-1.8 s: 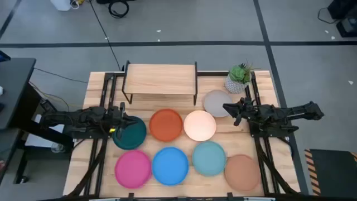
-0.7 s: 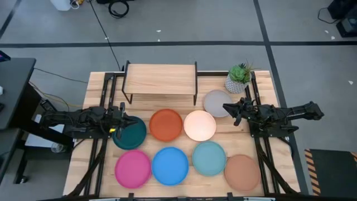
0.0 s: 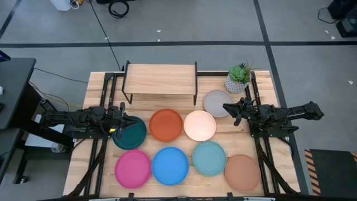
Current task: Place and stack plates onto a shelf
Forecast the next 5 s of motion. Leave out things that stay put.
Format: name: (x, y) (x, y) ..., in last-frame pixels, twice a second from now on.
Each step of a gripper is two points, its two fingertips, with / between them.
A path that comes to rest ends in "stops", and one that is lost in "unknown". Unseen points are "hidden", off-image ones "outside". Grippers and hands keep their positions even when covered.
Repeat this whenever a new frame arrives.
grey plate: (218, 103) (218, 103) (218, 103) (218, 103) (218, 103) (218, 103) (218, 103) (218, 103) (221, 103) (222, 106) (210, 114)
robot's left gripper: (138, 121)/(138, 122) (138, 119)/(137, 119) (138, 115)/(138, 116) (133, 123)/(133, 123) (138, 122)/(138, 122) (145, 117)/(144, 123) (145, 118)/(144, 123) (141, 118)/(140, 124) (138, 116)/(136, 122) stops
robot's right gripper: (223, 105)/(223, 104) (226, 100)/(226, 99) (228, 100)/(228, 98) (216, 108)/(216, 106) (198, 117)/(198, 115) (208, 122)/(210, 118) (220, 119)/(221, 116) (221, 118)/(221, 115) (222, 117)/(222, 116) (224, 121)/(224, 120) (210, 128)/(210, 127)

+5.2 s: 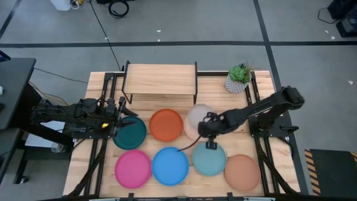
tan plate: (242, 173) (242, 173) (242, 173) (242, 173) (242, 173) (240, 174) (236, 175) (230, 171) (218, 160) (211, 147) (205, 133)
light teal plate: (209, 158) (209, 158) (209, 158) (209, 158) (209, 158) (208, 158) (203, 157) (200, 156) stops
robot's right gripper: (204, 134)/(204, 134) (203, 139)/(203, 137) (204, 141)/(205, 135) (214, 143)/(215, 139) (226, 153)/(228, 149) (234, 160)/(235, 156) (235, 158)/(235, 157) (236, 157)/(236, 156) (229, 147)/(229, 147) (216, 127)/(216, 127) (213, 111)/(213, 111)

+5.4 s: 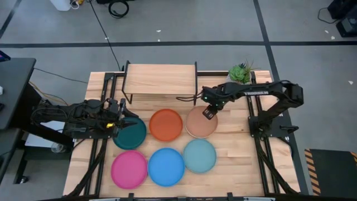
light teal plate: (200, 156) (200, 156) (200, 156) (204, 155) (209, 154) (201, 128) (200, 119) stops
robot's left gripper: (139, 117)/(138, 123) (139, 118)/(138, 123) (139, 118)/(138, 123) (139, 118)/(138, 123) (139, 118)/(138, 123) (141, 120)/(140, 125) (144, 128)/(142, 134) (148, 132)/(146, 140) (155, 136)/(154, 143) (158, 133)/(157, 140) (158, 135)/(156, 141)
robot's right gripper: (211, 112)/(213, 109) (210, 131)/(213, 127) (212, 147)/(215, 144) (214, 149)/(215, 148) (220, 139)/(220, 139) (214, 116)/(214, 116) (210, 109)/(211, 108) (210, 103)/(213, 99) (194, 106)/(196, 101) (189, 113)/(191, 108) (188, 119)/(190, 114)

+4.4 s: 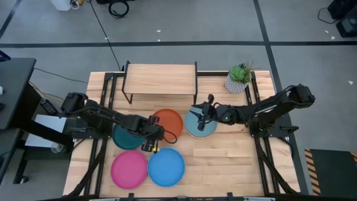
robot's left gripper: (158, 133)/(157, 139) (158, 135)/(156, 141) (156, 137)/(155, 141) (159, 136)/(159, 136) (159, 136)/(159, 136) (158, 137)/(157, 143) (154, 139)/(153, 144) (152, 131)/(151, 136) (149, 130)/(148, 135) (147, 134)/(146, 138) (148, 131)/(147, 136)
robot's right gripper: (190, 111)/(191, 106) (188, 118)/(190, 113) (188, 120)/(190, 115) (189, 120)/(191, 115) (189, 120)/(191, 115) (188, 123)/(190, 118) (188, 131)/(189, 126) (189, 128)/(190, 123) (195, 123)/(197, 119) (207, 120)/(210, 115) (211, 111)/(216, 104)

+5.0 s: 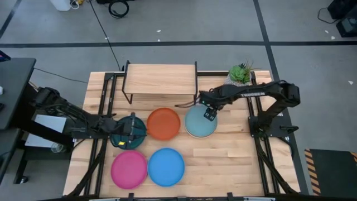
light teal plate: (201, 121) (201, 121) (201, 121) (197, 121) (196, 121) (198, 122) (202, 126) (201, 125) (190, 114) (178, 93) (180, 99)
robot's left gripper: (148, 131)/(147, 136) (145, 128)/(144, 133) (139, 130)/(138, 135) (137, 135)/(135, 140) stops
robot's right gripper: (211, 111)/(216, 104) (209, 114)/(213, 107) (213, 120)/(218, 113) (209, 120)/(214, 115) (209, 118)/(214, 114) (210, 118)/(212, 116) (213, 117)/(213, 117) (212, 115)/(212, 115) (200, 105)/(201, 105) (187, 77)/(187, 77) (185, 79)/(186, 78)

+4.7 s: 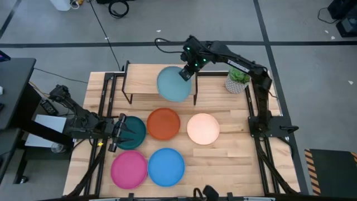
light teal plate: (174, 84) (185, 109) (195, 134) (201, 126) (203, 125) (202, 127) stops
robot's right gripper: (184, 74)/(185, 74) (193, 94)/(193, 93) (200, 117)/(200, 116) (209, 114)/(210, 113) (212, 115)/(213, 114) (211, 116)/(212, 115) (212, 117)/(214, 115) (214, 115)/(215, 114) (213, 116)/(215, 114) (212, 117)/(214, 115) (212, 118)/(214, 116)

